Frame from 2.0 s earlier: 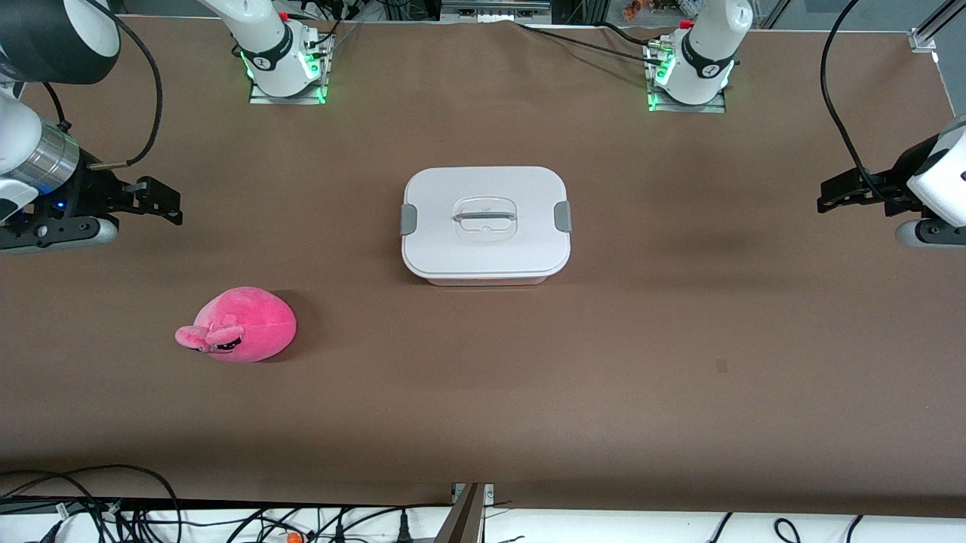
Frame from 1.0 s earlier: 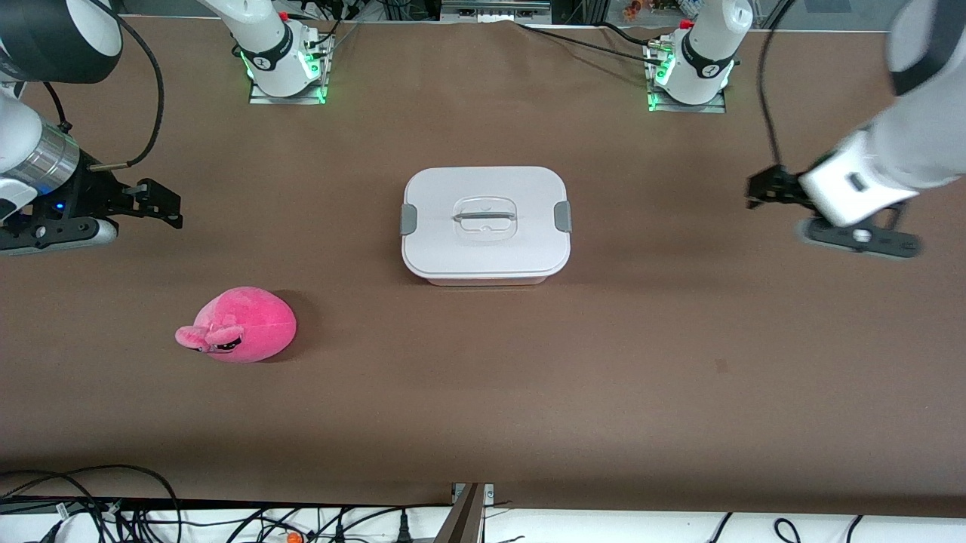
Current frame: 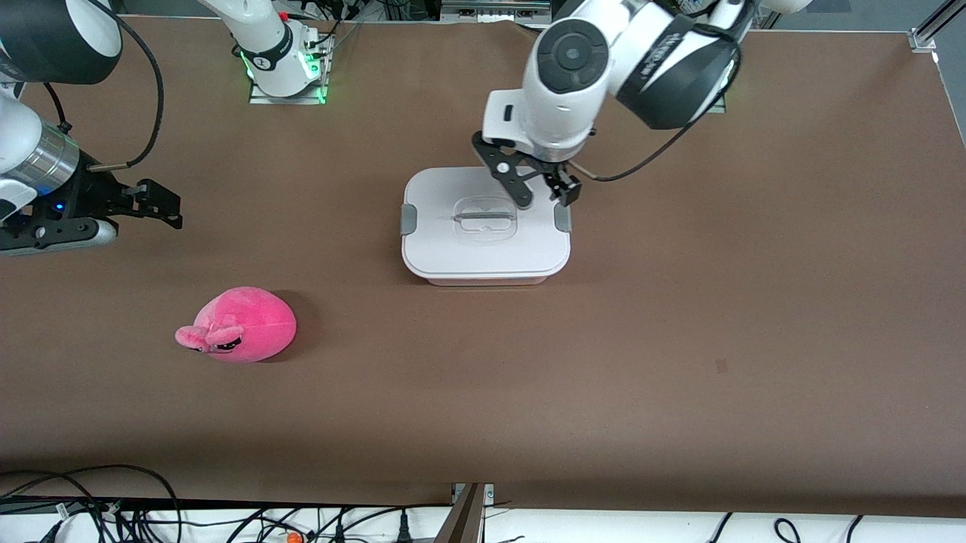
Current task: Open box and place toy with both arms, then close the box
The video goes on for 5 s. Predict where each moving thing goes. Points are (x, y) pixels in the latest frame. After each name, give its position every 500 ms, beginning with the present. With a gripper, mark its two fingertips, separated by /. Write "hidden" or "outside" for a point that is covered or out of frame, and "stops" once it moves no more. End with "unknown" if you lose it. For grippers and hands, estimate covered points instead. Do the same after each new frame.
white box lid with handle: (486, 222) (486, 222) (486, 222) (486, 222) (486, 222) (486, 222) (486, 222) (487, 220) (544, 229) (673, 255) (789, 275)
pink plush toy: (240, 324) (240, 324) (240, 324) (240, 324) (240, 324) (240, 324) (240, 324) (240, 324) (242, 322) (247, 317) (259, 305)
robot's left gripper: (523, 154)/(553, 195) (496, 183)/(513, 225) (490, 192)/(502, 232) (485, 192)/(496, 231) (479, 187)/(489, 225) (483, 200)/(487, 218) (484, 209)/(485, 212) (484, 208)/(484, 211) (508, 208)/(508, 212) (663, 246)/(664, 250) (806, 266)/(808, 270)
robot's right gripper: (118, 231)/(177, 224) (119, 232)/(177, 225) (119, 232)/(177, 226) (118, 240)/(176, 234) (155, 268)/(208, 261) (174, 304)/(220, 300) (185, 311)/(230, 305) (194, 313)/(235, 308) (209, 313)/(230, 310) (219, 314)/(223, 313) (225, 296)/(228, 294)

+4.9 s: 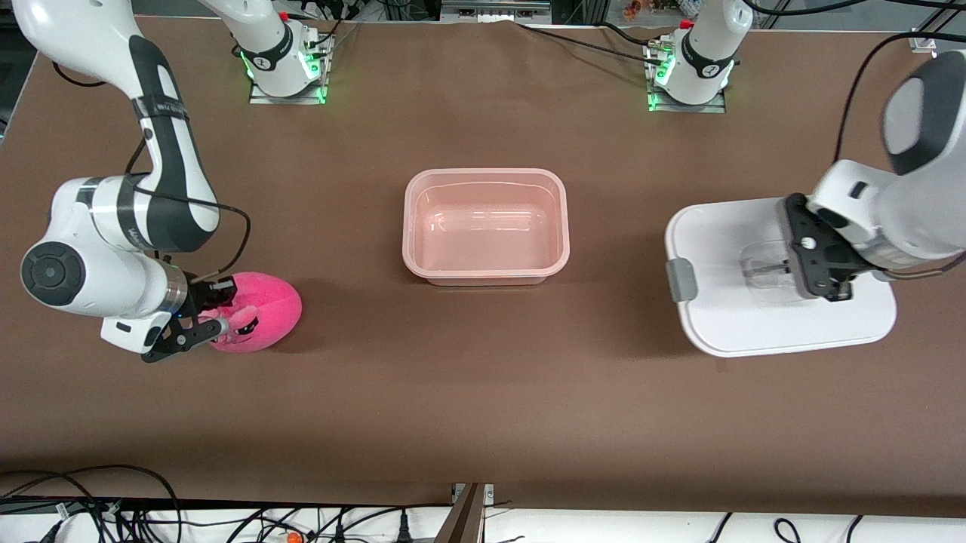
white box lid with handle: (780, 276) (829, 271) (846, 270) (846, 270) (845, 270) (845, 270) (845, 270) (845, 270) (823, 271) (728, 264) (618, 251)
pink plush toy: (251, 312) (298, 269) (360, 239) (405, 226) (437, 222) (456, 228) (472, 233) (492, 234) stops
robot's left gripper: (791, 266)/(792, 270) (851, 263)/(852, 267) (857, 264)/(858, 268) (856, 264)/(857, 268) (856, 264)/(857, 268) (856, 264)/(857, 268) (857, 264)/(858, 268) (857, 264)/(858, 268) (844, 265)/(845, 269) (731, 260)/(731, 265) (623, 240)/(623, 244)
robot's right gripper: (223, 303)/(226, 301) (258, 262)/(261, 259) (351, 221)/(352, 217) (408, 203)/(408, 199) (433, 208)/(434, 205) (456, 215)/(457, 211) (471, 226)/(471, 219) (496, 241)/(502, 208) (472, 263)/(489, 225) (377, 271)/(413, 230) (254, 270)/(305, 240)

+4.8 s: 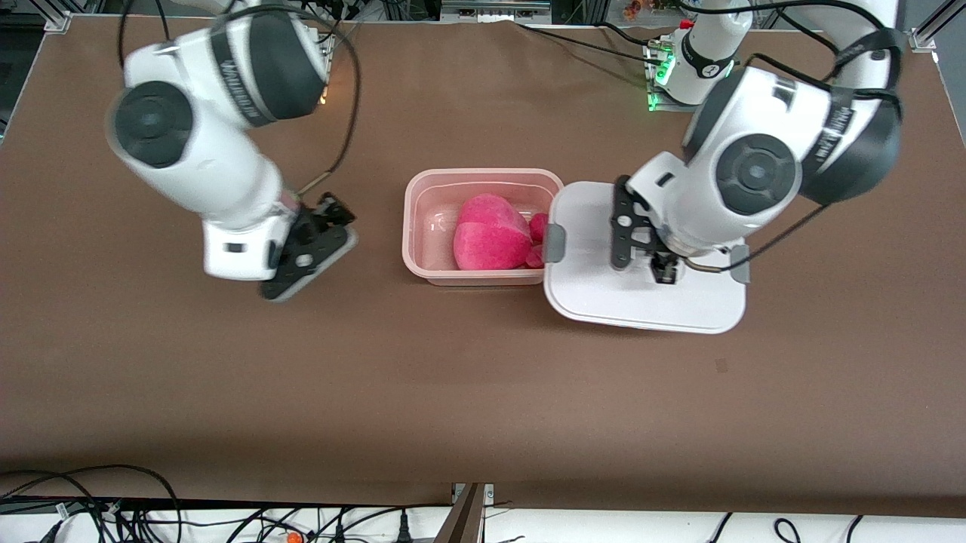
white box lid with handle: (646, 256) (558, 238) (505, 231) (498, 226) (494, 225) (490, 224) stops
robot's left gripper: (650, 249)/(649, 253) (559, 228)/(560, 232) (506, 219)/(506, 222) (498, 217)/(498, 221) (488, 216)/(488, 219) (484, 213)/(484, 216) (485, 214)/(485, 218) (485, 214)/(485, 217) (485, 213)/(485, 216) (484, 212)/(485, 215) (487, 202)/(490, 232)
robot's right gripper: (292, 274)/(339, 239) (207, 246)/(262, 225) (180, 235)/(236, 222) (136, 222)/(192, 212) (126, 206)/(182, 196) (122, 207)/(179, 198) (108, 208)/(168, 200) stops

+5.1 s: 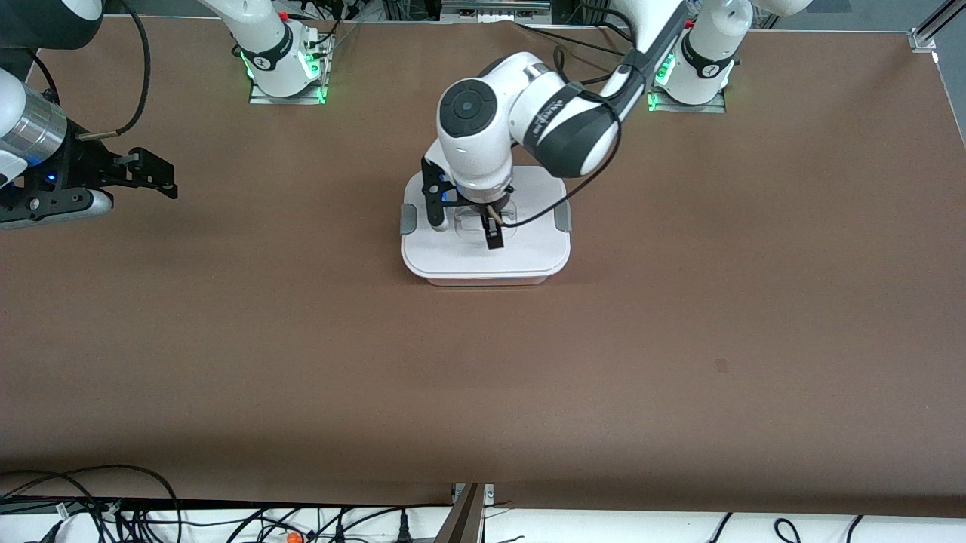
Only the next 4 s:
robot's left gripper: (491, 203)/(497, 241) (573, 250)/(597, 295) (673, 285)/(713, 327) (771, 291)/(829, 321) (847, 270)/(917, 291) (854, 219)/(919, 220) (854, 207)/(916, 206) (851, 211)/(912, 209) unknown
robot's right gripper: (114, 202)/(172, 194) (114, 202)/(172, 194) (114, 202)/(172, 194) (113, 203)/(172, 195) (168, 234)/(221, 221) (314, 227)/(358, 195) (243, 253)/(292, 227) (169, 229)/(224, 210) unknown

